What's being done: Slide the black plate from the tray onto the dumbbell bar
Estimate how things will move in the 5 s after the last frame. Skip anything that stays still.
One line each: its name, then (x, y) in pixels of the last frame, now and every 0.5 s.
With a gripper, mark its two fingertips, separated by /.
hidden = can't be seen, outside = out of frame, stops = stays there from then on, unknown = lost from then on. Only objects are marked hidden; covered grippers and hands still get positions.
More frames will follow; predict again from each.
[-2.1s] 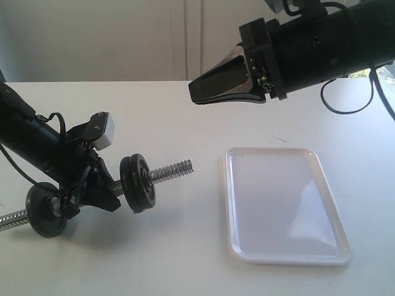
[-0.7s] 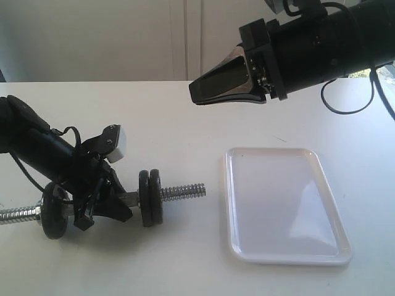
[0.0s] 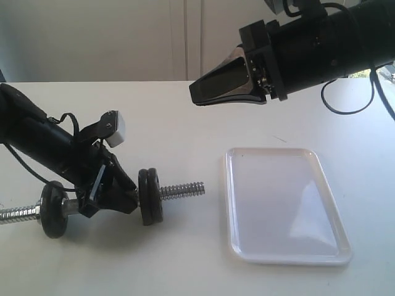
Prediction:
dumbbell bar with plates: (101, 202) (102, 196) (102, 193) stops
black weight plate: (155, 195) (155, 190) (155, 185) stops
robot's left gripper: (132, 194)/(135, 213) (118, 176)/(122, 198) (101, 124)/(105, 130) (46, 91)/(48, 92) outside outside outside outside outside stops
robot's right gripper: (188, 98)/(188, 98) (189, 101)/(189, 101) (189, 102)/(189, 102) (191, 93)/(191, 93) (312, 33)/(312, 33) outside outside outside outside outside outside

